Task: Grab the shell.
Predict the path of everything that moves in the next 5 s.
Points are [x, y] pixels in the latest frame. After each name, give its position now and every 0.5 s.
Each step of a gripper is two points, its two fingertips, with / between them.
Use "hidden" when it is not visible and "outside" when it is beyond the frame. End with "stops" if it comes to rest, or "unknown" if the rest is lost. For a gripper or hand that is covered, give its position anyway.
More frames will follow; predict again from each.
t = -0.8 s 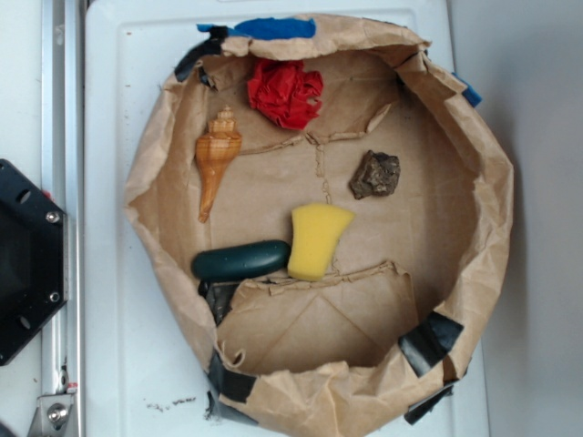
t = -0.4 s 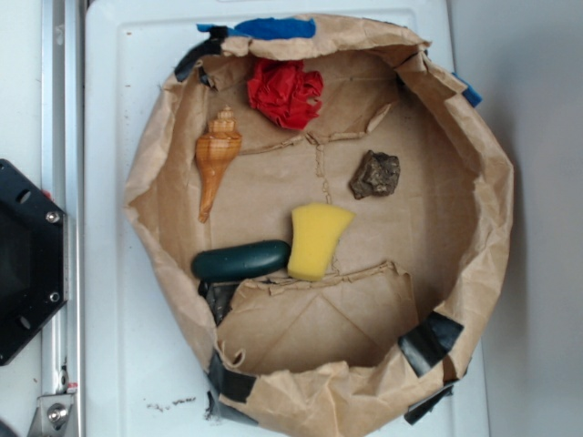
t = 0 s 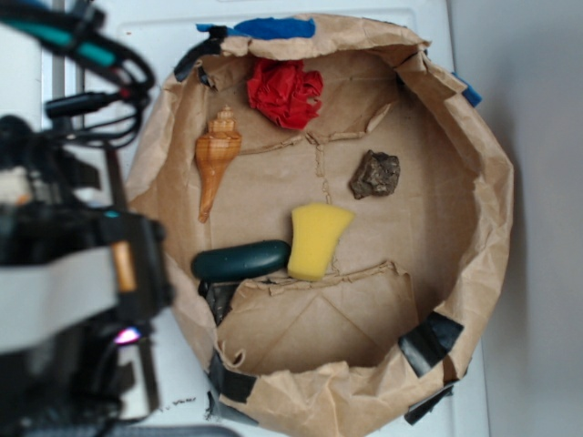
robot's right gripper: [132, 199]/[153, 343] [241, 147]/[308, 249] [230, 141]/[314, 219] [262, 131]/[353, 184] [291, 109]/[383, 145] [288, 109]/[380, 145] [238, 133]/[314, 177] [264, 158]/[341, 202] [249, 121]/[326, 161] [203, 111]/[276, 154] [188, 106]/[260, 151]

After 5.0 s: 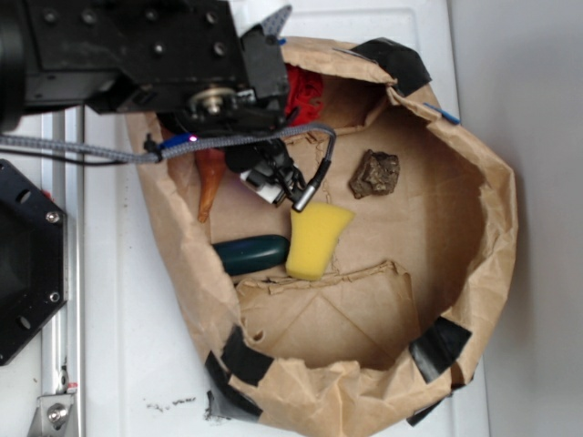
orange spiral seashell: [217, 158] [217, 158] [219, 157] [221, 156] [220, 155] [217, 156] [222, 175] [239, 209] [254, 252] [296, 246] [332, 222]
robot's right gripper: [188, 106]/[260, 151] [194, 97]/[265, 138] [207, 99]/[273, 138] [210, 105]/[272, 149] [205, 104]/[257, 154] [205, 111]/[239, 144] [212, 118]/[249, 149] [239, 161]/[281, 194] [252, 206]/[285, 255] [329, 186]/[364, 240] [328, 154]/[360, 209]

